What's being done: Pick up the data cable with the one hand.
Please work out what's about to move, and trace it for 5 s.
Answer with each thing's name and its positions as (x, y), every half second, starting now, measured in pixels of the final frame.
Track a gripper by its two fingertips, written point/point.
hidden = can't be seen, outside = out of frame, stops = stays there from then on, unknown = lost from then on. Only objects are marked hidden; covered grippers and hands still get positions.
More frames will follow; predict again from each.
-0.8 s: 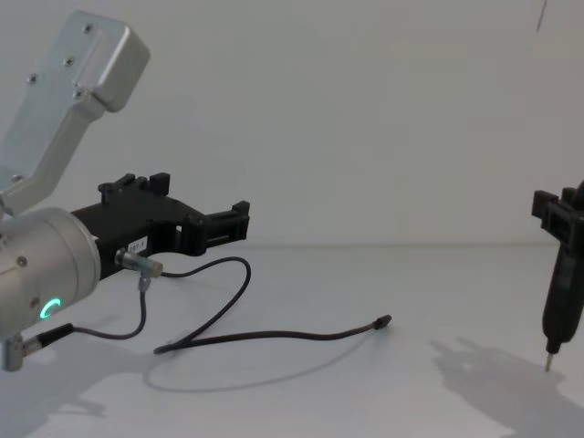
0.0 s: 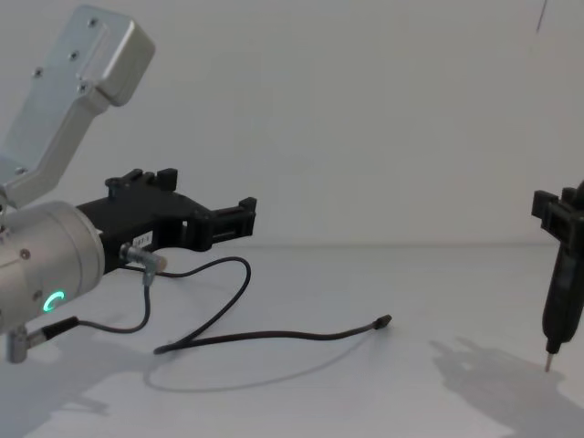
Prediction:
robot's left gripper: (177, 168)/(252, 199) (218, 157)/(287, 193) (265, 165)/(323, 209) (307, 205)/(347, 260) (315, 270)/(340, 333) (309, 293)/(332, 358) (300, 307)/(325, 374) (299, 321)/(319, 378) (301, 336)/(310, 363) (300, 345)/(302, 351) (308, 332)/(310, 338)

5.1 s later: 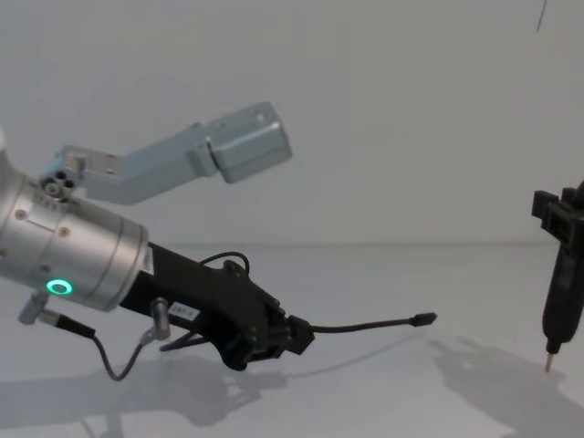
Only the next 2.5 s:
black data cable: (236, 308) (249, 313) (243, 316) (237, 317) stops
black voltage tester pen: (568, 278) (568, 278) (567, 274) (557, 244) (532, 216) (517, 199)
robot's left gripper: (310, 330)/(312, 335) (293, 334)/(294, 339) (266, 342)/(266, 348) (256, 345)/(255, 351) stops
robot's right gripper: (533, 199)/(554, 196) (532, 199)/(554, 196) (533, 193)/(555, 190) (526, 161)/(547, 162) (502, 123)/(520, 129) (495, 115)/(513, 123)

